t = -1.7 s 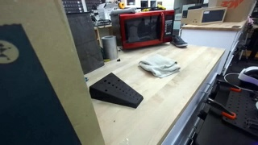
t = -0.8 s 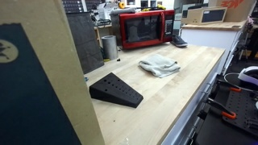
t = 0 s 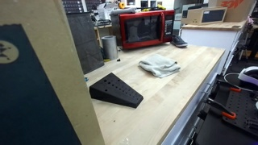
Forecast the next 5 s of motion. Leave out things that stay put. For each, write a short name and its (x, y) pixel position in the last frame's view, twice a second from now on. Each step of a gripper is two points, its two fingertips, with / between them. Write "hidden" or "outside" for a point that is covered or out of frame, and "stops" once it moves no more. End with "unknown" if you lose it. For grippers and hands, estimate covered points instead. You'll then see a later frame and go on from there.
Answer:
gripper: outside outside outside outside (185, 10)/(178, 8) (172, 27)/(163, 27) (164, 44)/(155, 46) (167, 53)/(158, 58) (169, 59)/(161, 65) (170, 61)/(162, 67) (170, 63)/(163, 68)

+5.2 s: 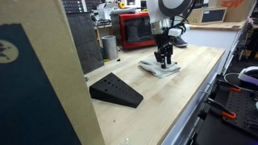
light grey towel: (160, 66) (160, 65) (160, 65) (162, 60) (167, 56) (168, 49) (170, 42) (171, 38) (173, 38) (175, 37) (172, 39)
gripper: (169, 64)/(164, 68) (167, 66)/(166, 67) (165, 56)/(164, 56) (170, 40)/(170, 40) (178, 34)/(177, 34) (176, 30)/(176, 30) (175, 13)/(174, 13) outside outside outside outside

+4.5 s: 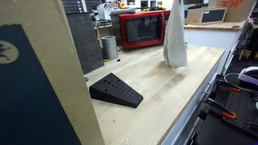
light grey towel: (175, 37) (173, 39) (170, 40) (164, 41) (157, 45) (158, 53) (158, 56) stops
gripper: outside outside outside outside (160, 6)/(160, 5) (164, 4)/(159, 2) (165, 7)/(153, 2) (169, 26)/(157, 24) (174, 39)/(163, 40) (172, 45)/(161, 47) (168, 45)/(159, 49)

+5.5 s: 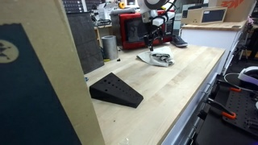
light grey towel: (158, 56) (158, 56) (158, 56) (157, 57) (157, 57) (152, 59) (148, 61) (146, 62) (144, 64) stops
gripper: (160, 45)/(152, 51) (158, 46)/(150, 52) (147, 51)/(139, 56) (144, 55)/(136, 59) (140, 57)/(137, 59) (136, 59)/(136, 59) (129, 64)/(129, 65) (124, 71)/(123, 72) (133, 66)/(126, 70) (140, 56)/(132, 63) (146, 57)/(139, 65)

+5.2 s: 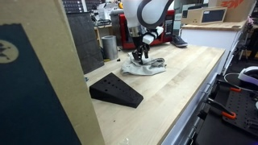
light grey towel: (143, 65) (143, 64) (149, 60) (154, 57) (156, 57) (156, 58) (156, 58) (156, 58) (155, 59) (155, 61) (155, 62)
gripper: (146, 58)/(141, 64) (147, 58)/(145, 59) (155, 47)/(155, 47) (167, 41)/(165, 42) (168, 37)/(161, 42) (160, 47)/(154, 51) (164, 56)/(159, 60) (168, 59)/(163, 64) (166, 63)/(162, 67) (163, 67)/(163, 68) (161, 72)/(161, 73)

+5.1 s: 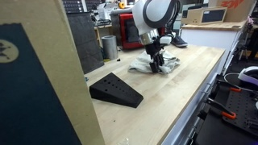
light grey towel: (154, 62) (159, 61) (163, 60) (167, 59) (170, 56) (170, 55) (171, 56) stops
gripper: (161, 74)/(161, 75) (167, 76)/(167, 77) (180, 66)/(181, 67) (187, 58)/(188, 59) (187, 49)/(188, 50) (187, 50)/(188, 50) (191, 58)/(191, 58) (190, 58)/(192, 61) (180, 44)/(180, 51) (174, 42)/(173, 49) (170, 46)/(167, 53)

